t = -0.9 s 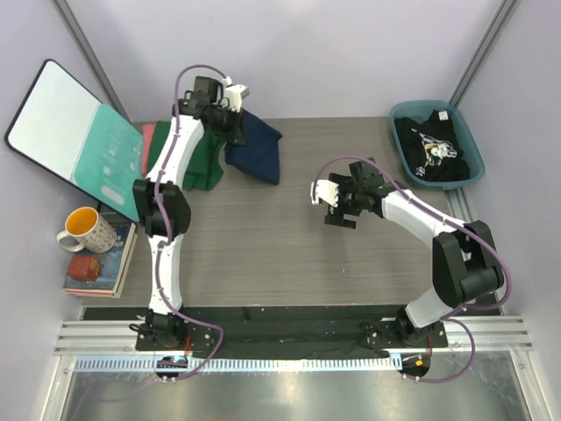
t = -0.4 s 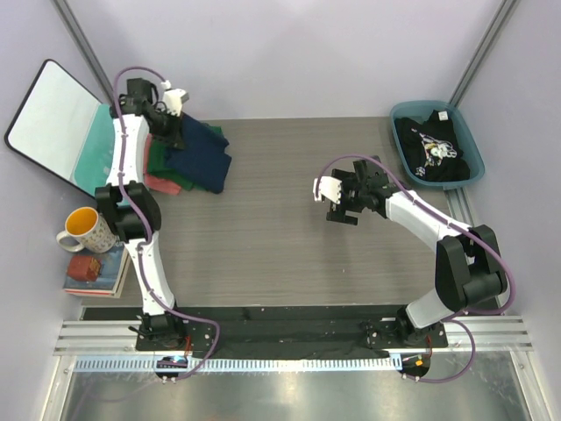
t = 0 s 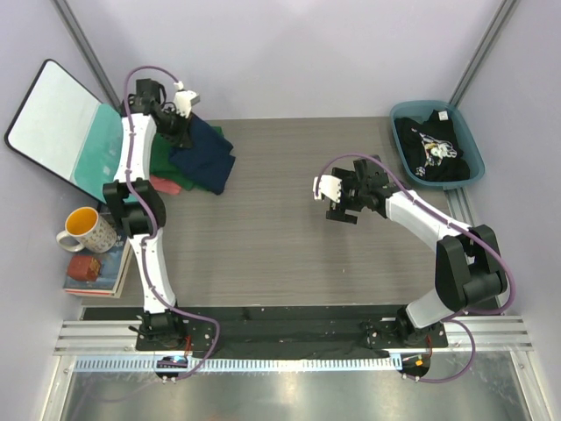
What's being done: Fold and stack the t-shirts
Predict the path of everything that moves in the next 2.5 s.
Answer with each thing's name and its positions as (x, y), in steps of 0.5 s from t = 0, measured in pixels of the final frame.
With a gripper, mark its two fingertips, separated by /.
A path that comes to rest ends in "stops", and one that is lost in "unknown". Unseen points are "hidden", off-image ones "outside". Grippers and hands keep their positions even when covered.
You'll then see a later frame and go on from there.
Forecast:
folded navy t-shirt: (203, 155) (189, 157) (184, 160) stops
robot's left gripper: (190, 145)/(191, 145) (163, 149)/(164, 150) (142, 152)/(168, 160) (130, 131)/(160, 137) (187, 145)/(213, 156) (180, 153)/(211, 159)
robot's right gripper: (338, 214)/(341, 186) (339, 213)/(343, 185) (338, 211)/(342, 183) (338, 210)/(342, 183) (332, 195)/(347, 171) (359, 167)/(388, 155)

